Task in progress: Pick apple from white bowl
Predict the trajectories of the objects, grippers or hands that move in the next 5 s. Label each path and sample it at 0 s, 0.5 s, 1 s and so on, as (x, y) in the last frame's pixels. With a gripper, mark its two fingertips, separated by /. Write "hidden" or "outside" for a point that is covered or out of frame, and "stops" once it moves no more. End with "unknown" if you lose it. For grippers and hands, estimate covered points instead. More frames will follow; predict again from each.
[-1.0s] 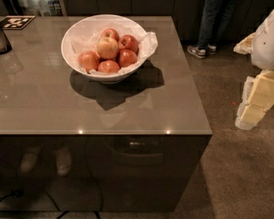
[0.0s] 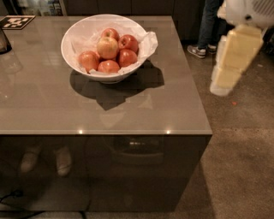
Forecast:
robot gripper: (219, 92)/(219, 15) (194, 64)/(199, 0) (187, 56)/(194, 0) (162, 43)/(167, 0) (143, 30)/(145, 0) (133, 33)/(134, 0) (124, 40)/(126, 3) (118, 47)/(120, 5) (113, 48)/(116, 6) (109, 53)/(113, 14) (109, 55)/(114, 19)

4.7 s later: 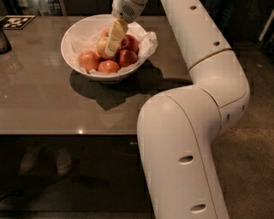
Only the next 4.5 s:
yellow-red apple: (107, 48) (107, 48) (107, 48) (107, 48) (107, 48) (107, 48) (106, 47) (103, 42) (99, 30) (96, 23)
robot gripper: (109, 54)/(113, 16) (109, 56)/(114, 20) (108, 57)/(114, 26) (108, 57)/(113, 32) (107, 57)/(112, 39) (108, 58)/(112, 40) (107, 57)/(110, 39) (104, 52)/(108, 34) (99, 41)/(103, 22) (97, 35)/(101, 15)

